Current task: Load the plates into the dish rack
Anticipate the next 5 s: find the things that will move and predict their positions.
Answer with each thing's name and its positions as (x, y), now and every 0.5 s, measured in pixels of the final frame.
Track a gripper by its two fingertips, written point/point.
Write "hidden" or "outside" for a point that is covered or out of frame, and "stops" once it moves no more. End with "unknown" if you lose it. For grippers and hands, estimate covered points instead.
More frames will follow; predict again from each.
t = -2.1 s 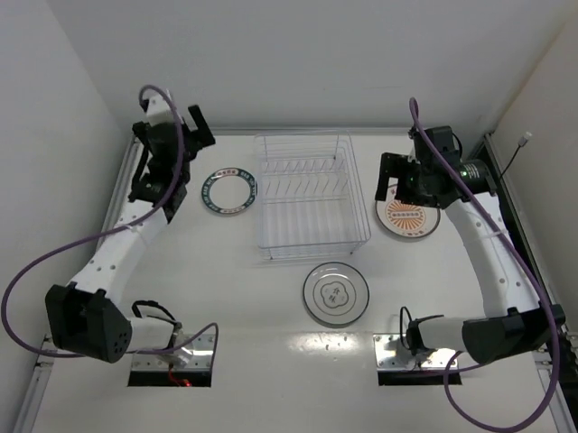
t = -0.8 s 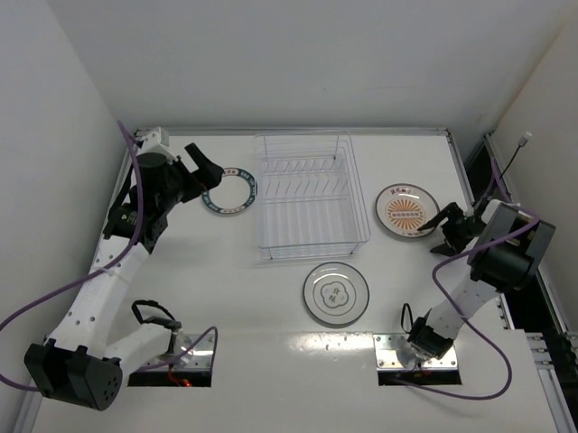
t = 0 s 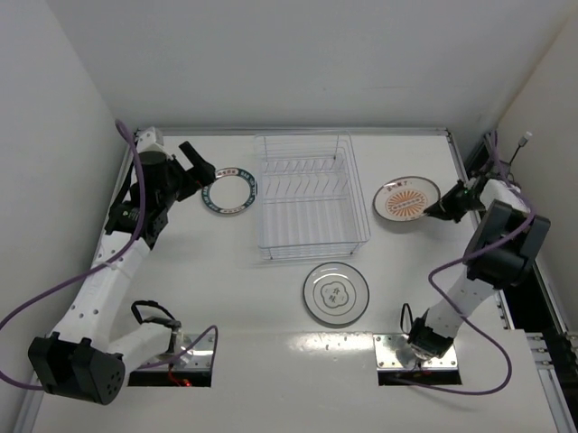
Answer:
orange sunburst plate: (406, 198) (390, 124) (356, 147) (347, 152) (339, 163) stops
white plate with thin black rim: (336, 294) (336, 294) (336, 294) (336, 294) (336, 294) (336, 294) (336, 294) (334, 293) (330, 289) (346, 271) (347, 223)
robot's left gripper: (185, 182)/(212, 167) (182, 186)/(210, 170) (173, 184)/(202, 169) (169, 186)/(200, 171) (169, 186)/(199, 171) (170, 187)/(201, 172) (173, 188)/(203, 174) stops
robot's right gripper: (426, 211)/(426, 211) (414, 129)/(414, 129) (379, 145)/(379, 145) (360, 151)/(361, 151) (342, 168)/(355, 168) (387, 184)/(417, 193) (366, 272)/(381, 283) (359, 290)/(367, 296) (359, 291)/(359, 291) (371, 269)/(371, 269) (383, 194)/(383, 194)

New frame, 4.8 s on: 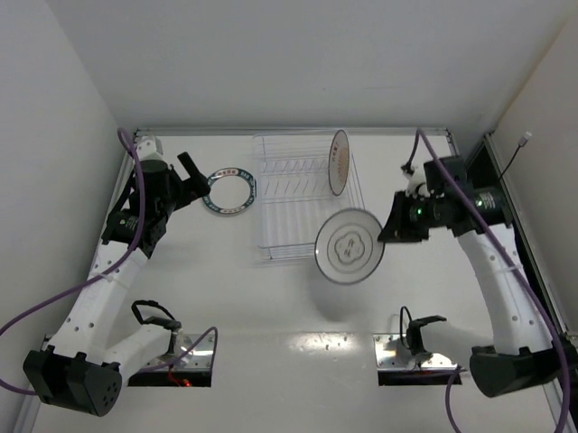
white plate with thin black rim: (350, 246) (342, 170) (340, 138) (335, 151) (333, 153) (332, 152) (332, 150) (336, 147) (338, 146) (333, 157) (330, 163)
robot's right gripper: (379, 239)/(379, 239) (369, 150)/(369, 150) (353, 128)/(353, 128) (337, 146)/(337, 146) (338, 148)/(338, 148) (340, 146)/(340, 146) (343, 144)/(343, 144) (344, 141)/(344, 141) (348, 136)/(348, 136) (343, 142)/(343, 142) (336, 161)/(337, 161)

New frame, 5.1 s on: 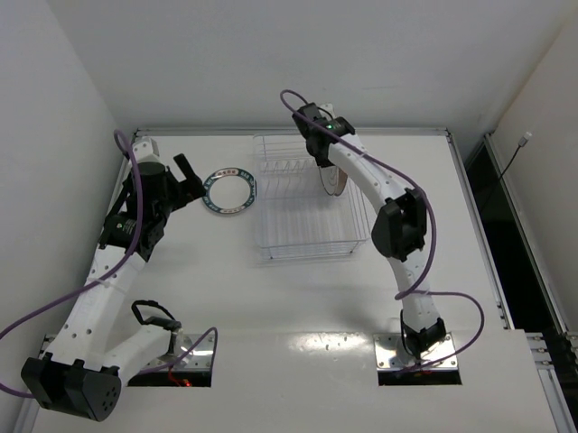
green-rimmed plate: (229, 190) (229, 190) (229, 190) (234, 185) (216, 150) (224, 129) (256, 130) (281, 131) (309, 132) (323, 157) (321, 166)
robot's left gripper: (168, 193)/(200, 179) (192, 190)/(218, 174) (202, 221)/(213, 199) (223, 203)/(223, 202) (203, 167)/(203, 167) (224, 145)/(224, 145) (252, 147)/(252, 147) (264, 157)/(266, 150) (245, 148)/(261, 127) (216, 168)/(240, 150) (215, 170)/(239, 152)
robot's right gripper: (336, 162)/(337, 162) (307, 151)/(340, 148) (312, 133)/(344, 132) (321, 134)/(352, 135) (311, 134)/(337, 136) (289, 143)/(303, 156) (284, 142)/(293, 155) (288, 140)/(289, 140) (334, 124)/(335, 125) (335, 163)/(336, 163) (330, 162)/(331, 162)

